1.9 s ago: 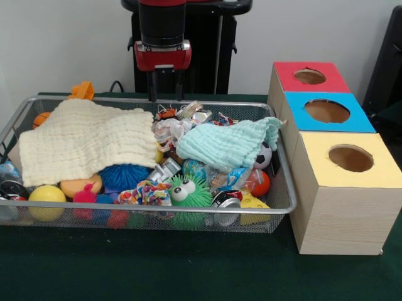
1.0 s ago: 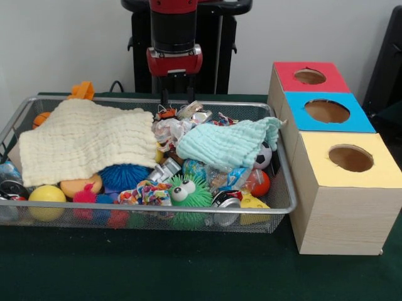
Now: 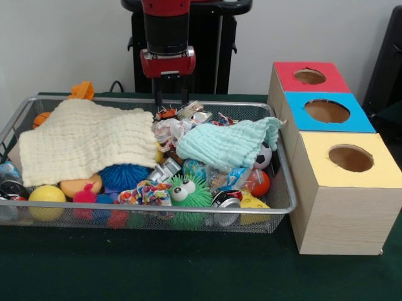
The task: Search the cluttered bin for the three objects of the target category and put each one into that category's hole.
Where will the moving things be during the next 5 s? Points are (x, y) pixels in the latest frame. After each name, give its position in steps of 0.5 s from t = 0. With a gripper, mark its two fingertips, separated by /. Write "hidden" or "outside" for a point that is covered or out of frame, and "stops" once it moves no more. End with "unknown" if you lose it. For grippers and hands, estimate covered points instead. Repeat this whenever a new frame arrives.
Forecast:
gripper: (180, 103)/(161, 106) (181, 104)/(162, 107) (184, 107)/(165, 109) (184, 108)/(165, 110) (178, 108)/(159, 110) (175, 108)/(156, 110) (175, 108)/(156, 110) (175, 109)/(156, 111) (177, 113)/(158, 116) stops

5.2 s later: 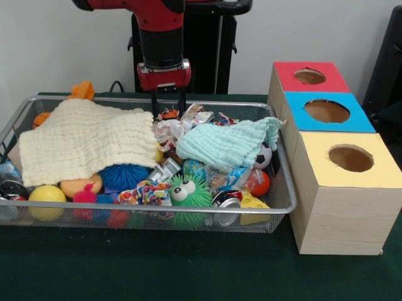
orange striped plush tiger: (170, 125) (171, 126) (170, 125) (168, 119) (165, 112) (163, 108) (160, 103) (157, 97) (159, 88) (165, 74) (199, 55)
gripper: (175, 115)/(161, 117) (169, 116)/(168, 116) (168, 115)/(168, 115) (165, 106)/(165, 106) (160, 99)/(159, 99) (158, 96)/(157, 96) (155, 91)/(155, 91) (152, 85)/(152, 85) (156, 76)/(156, 76) (166, 57)/(166, 57) (201, 40)/(200, 40)

